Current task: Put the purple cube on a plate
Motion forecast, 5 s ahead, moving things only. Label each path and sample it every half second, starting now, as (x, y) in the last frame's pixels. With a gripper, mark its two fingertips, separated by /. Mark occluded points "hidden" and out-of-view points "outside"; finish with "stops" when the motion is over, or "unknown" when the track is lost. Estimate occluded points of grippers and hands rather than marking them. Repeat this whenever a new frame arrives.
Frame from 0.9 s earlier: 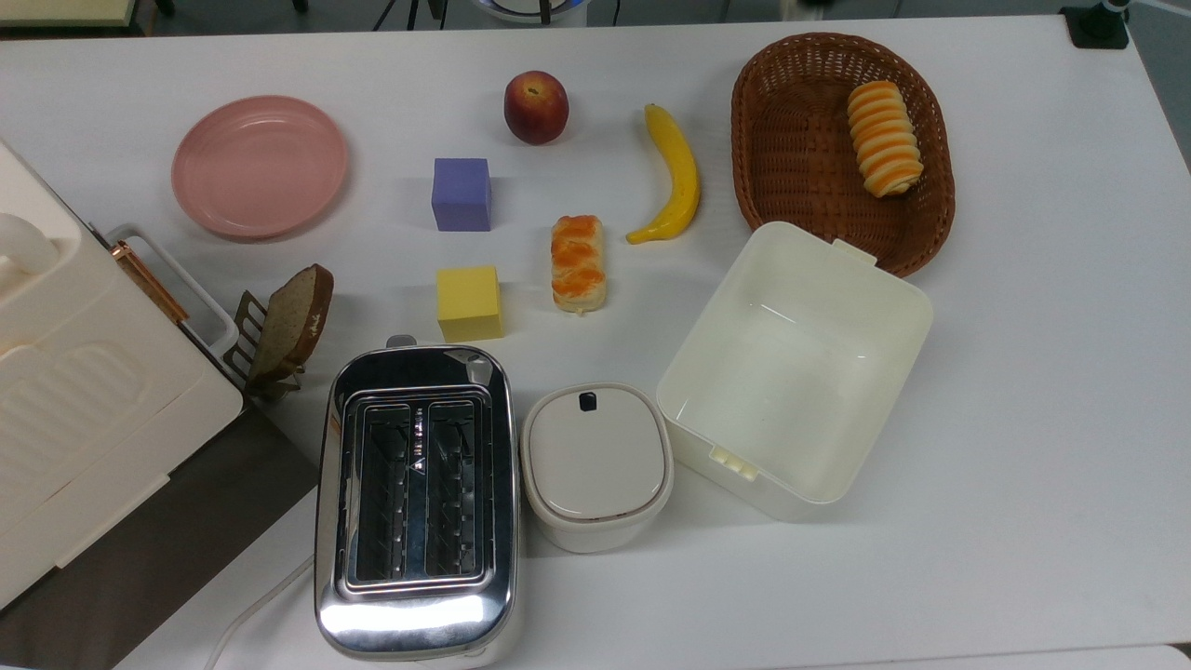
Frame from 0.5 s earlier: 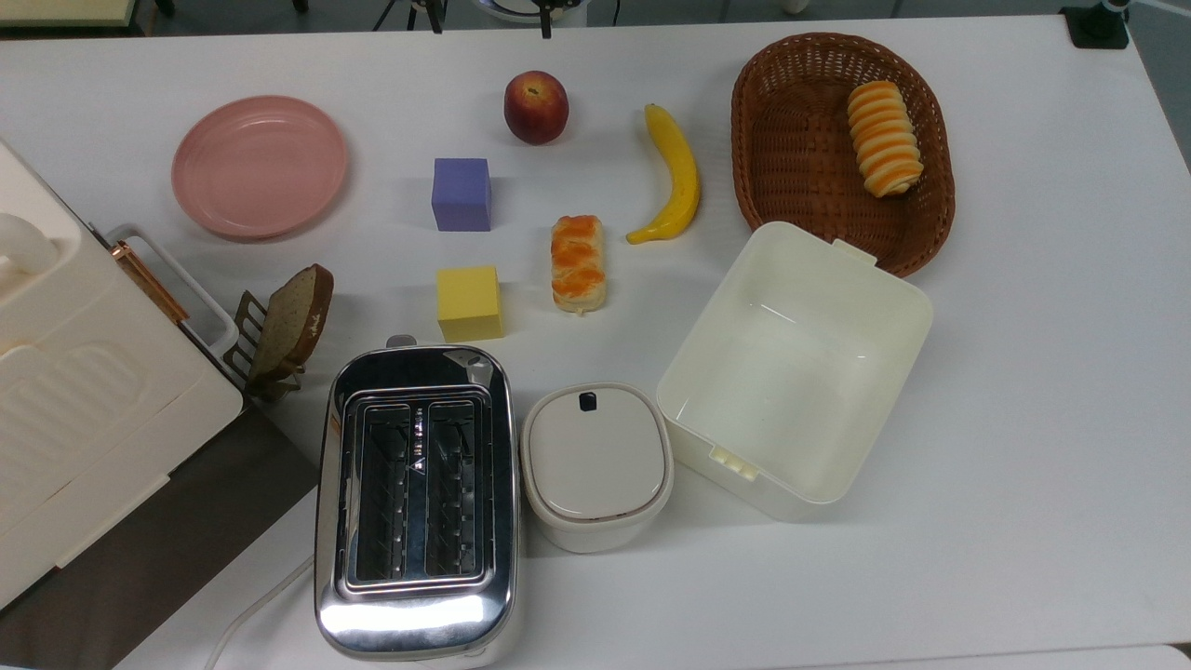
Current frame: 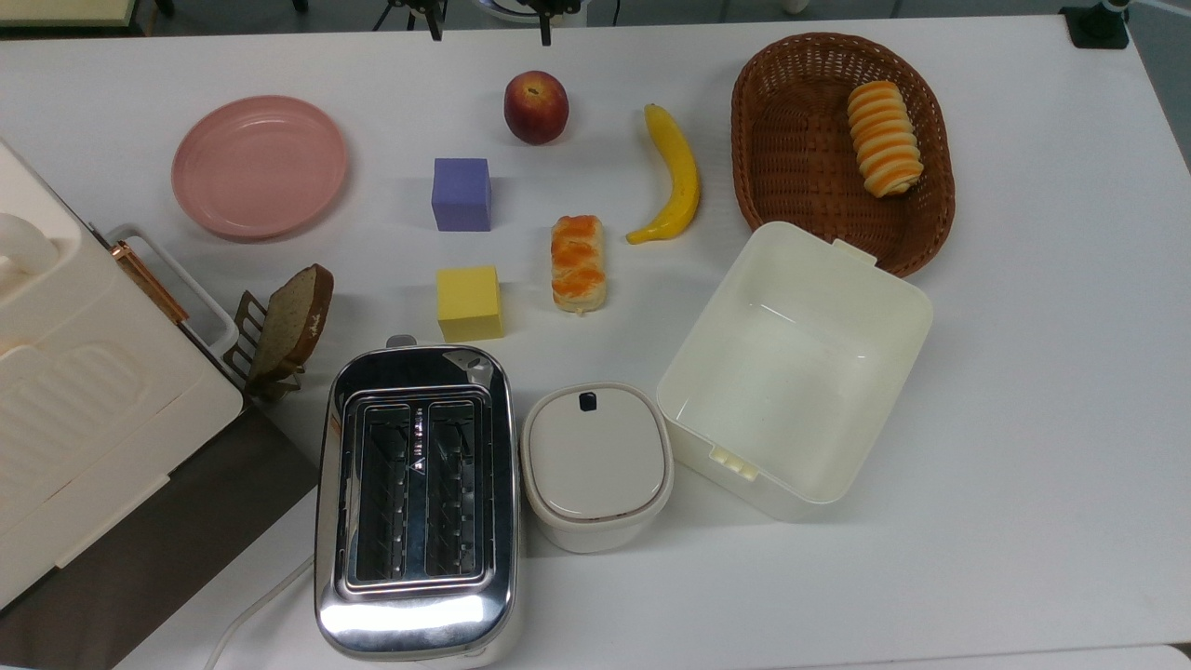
purple cube: (462, 194) (462, 194) (462, 194) (462, 194) (462, 194) (462, 194) (462, 194) (454, 183) (348, 149) (265, 157) (247, 171)
gripper: (442, 31)/(542, 35) (442, 66)/(542, 71) (434, 100)/(534, 105) (427, 105)/(527, 112) (432, 118)/(525, 126) (431, 140)/(513, 142) (417, 164)/(495, 161) (438, 202)/(487, 200) (326, 120)/(380, 121) (228, 172)/(276, 177) (210, 170)/(287, 176)

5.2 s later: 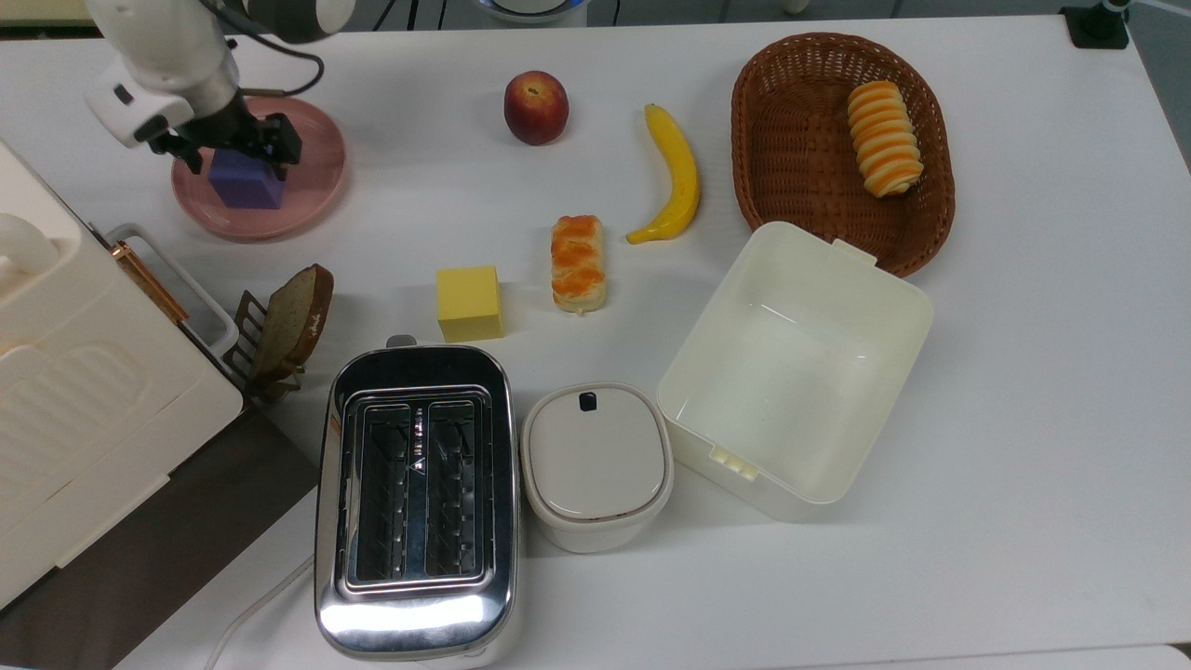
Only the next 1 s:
gripper: (200, 167)/(279, 174) (201, 119)/(287, 127) (358, 89)/(455, 100)

